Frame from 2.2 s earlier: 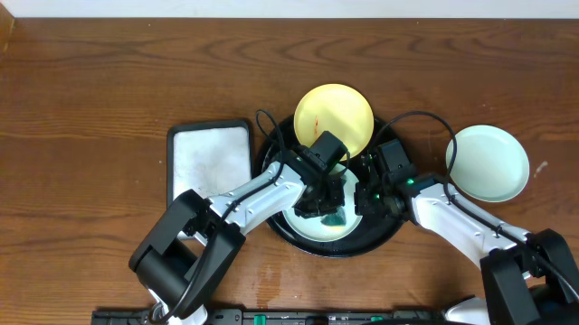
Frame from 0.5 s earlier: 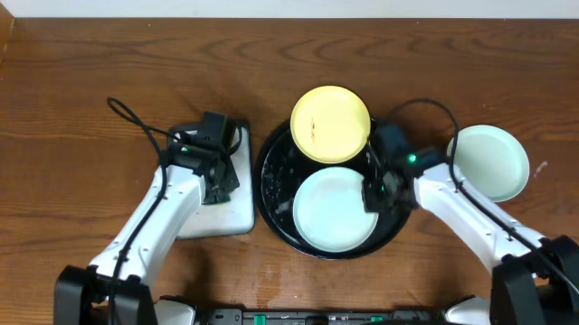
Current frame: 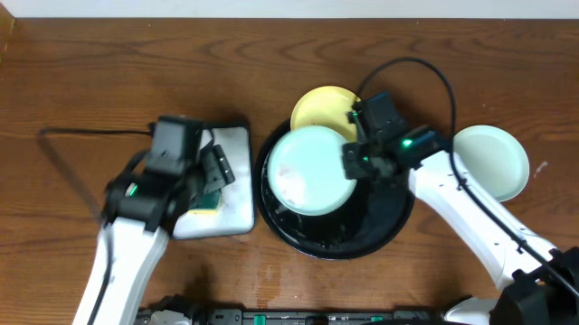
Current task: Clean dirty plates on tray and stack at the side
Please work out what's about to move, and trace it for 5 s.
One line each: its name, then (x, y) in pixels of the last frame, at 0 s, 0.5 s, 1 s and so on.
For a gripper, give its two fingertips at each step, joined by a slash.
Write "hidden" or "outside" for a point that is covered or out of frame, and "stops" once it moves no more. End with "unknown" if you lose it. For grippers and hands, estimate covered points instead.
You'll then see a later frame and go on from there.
mint green plate: (312, 171) (275, 161) (237, 152) (215, 146) (217, 143) (218, 139) (222, 136) (226, 133) (236, 135) (303, 143) (431, 132)
robot's left gripper: (184, 177)/(221, 163) (172, 197)/(210, 183) stops
robot's right gripper: (350, 159)/(350, 159) (273, 141)/(273, 141) (256, 126)/(256, 126) (245, 120)/(245, 120) (244, 115)/(244, 115) (245, 114)/(245, 114) (250, 107)/(250, 107) (256, 107)/(256, 107) (262, 111)/(262, 111) (336, 124)/(336, 124) (485, 135)/(485, 135)

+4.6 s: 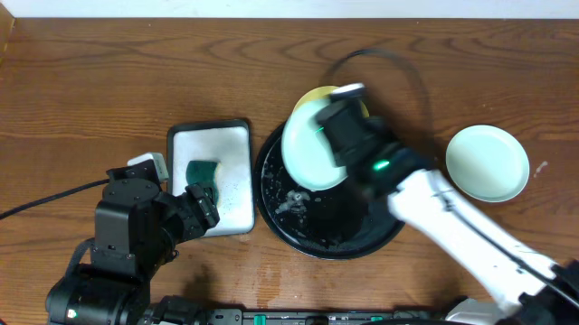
mint green plate: (319, 144) (459, 129) (468, 140) (478, 151) (488, 162) stops
yellow plate: (330, 125) (330, 125) (330, 125) (330, 125) (330, 125) (342, 143) (346, 166) (343, 184) (342, 184) stops
robot's left gripper: (172, 199)/(210, 186) (172, 199)/(210, 186) (172, 199)/(210, 186) (172, 199)/(210, 186) (172, 199)/(210, 186) (172, 199)/(210, 186) (172, 199)/(210, 186) (172, 199)/(210, 186) (172, 199)/(211, 186) (186, 205)/(224, 193) (189, 195)/(216, 189)
robot's right gripper: (360, 125)/(360, 125) (512, 144)/(512, 144) (533, 168)/(539, 176) (406, 114)/(420, 115) (365, 122)/(372, 121) (370, 134)/(370, 134) (387, 172)/(387, 172) (375, 186)/(390, 188) (373, 186)/(389, 184) (377, 185)/(377, 185) (378, 186)/(378, 186)

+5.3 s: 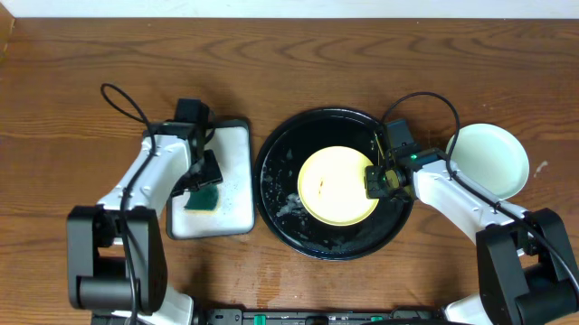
green and yellow sponge: (203, 190) (209, 196) (204, 194) (205, 195) (207, 197) (206, 197) (240, 195) (297, 192) (329, 192) (316, 190) (326, 191)
robot's left gripper: (185, 187)/(209, 180) (207, 190)/(209, 189) (193, 183)/(216, 177) (206, 194)/(208, 193) (191, 187)/(215, 181) (204, 197)/(206, 197) (212, 174)/(214, 173) (301, 168)/(303, 167) (333, 191)/(335, 191) (296, 185)/(298, 185) (326, 183)/(328, 182)

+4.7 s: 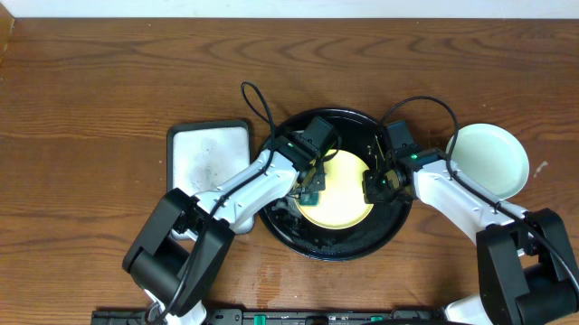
yellow plate: (334, 190) (334, 190) (333, 190) (332, 190) (327, 187) (303, 172) (279, 158) (247, 147) (200, 146) (196, 141) (200, 138)
green and yellow sponge: (309, 188) (337, 193) (306, 185) (271, 179) (229, 179) (216, 182) (202, 185) (192, 188) stops
robot's left gripper: (303, 181)/(305, 181) (336, 190)/(338, 190) (297, 188)/(299, 187) (271, 167)/(273, 166) (213, 178)/(216, 177) (190, 175)/(223, 161) (168, 192)/(207, 177) (164, 196)/(203, 181) stops
robot's right gripper: (373, 193)/(373, 193) (373, 193)/(373, 193) (373, 194)/(373, 194) (372, 195)/(372, 195) (372, 195)/(372, 195) (372, 191)/(372, 191) (345, 150)/(345, 150) (270, 117)/(270, 117) (233, 114)/(233, 114) (224, 114)/(224, 114) (227, 112)/(227, 112)

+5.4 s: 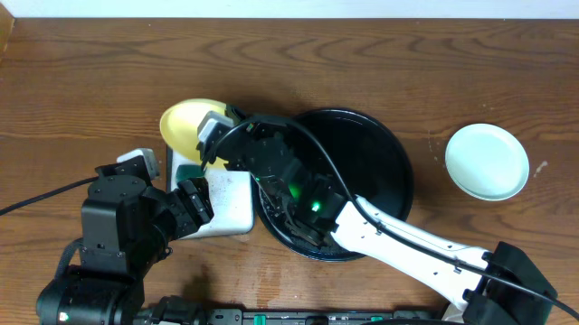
yellow plate: (203, 135) (213, 137) (221, 135) (241, 140) (288, 140) (392, 117) (474, 147) (488, 156) (489, 161) stops
robot's right gripper: (231, 108)/(231, 108) (239, 110)/(239, 110) (246, 111)/(246, 111) (258, 109)/(258, 109) (319, 120)/(319, 120) (453, 124)/(453, 124) (531, 171)/(531, 171) (497, 133)/(515, 149) (393, 175)/(434, 153) (404, 206)/(452, 175) (410, 217)/(461, 195)

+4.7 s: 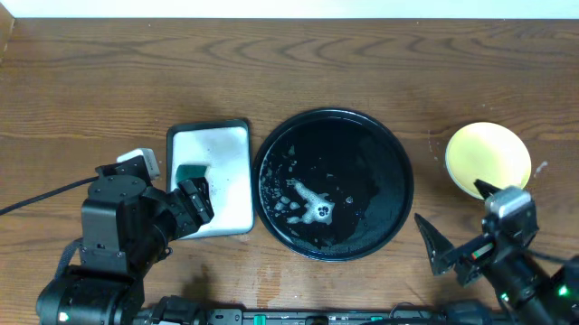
robot's left gripper: (164, 196)/(204, 181) (164, 196)/(204, 181) (164, 196)/(204, 181) (164, 196)/(204, 181) (161, 193)/(201, 178) (128, 182)/(164, 167) (148, 184)/(182, 175) (158, 188)/(190, 179) stops
robot's right gripper: (417, 213)/(472, 184) (401, 215)/(449, 195) (395, 197)/(443, 179) stops

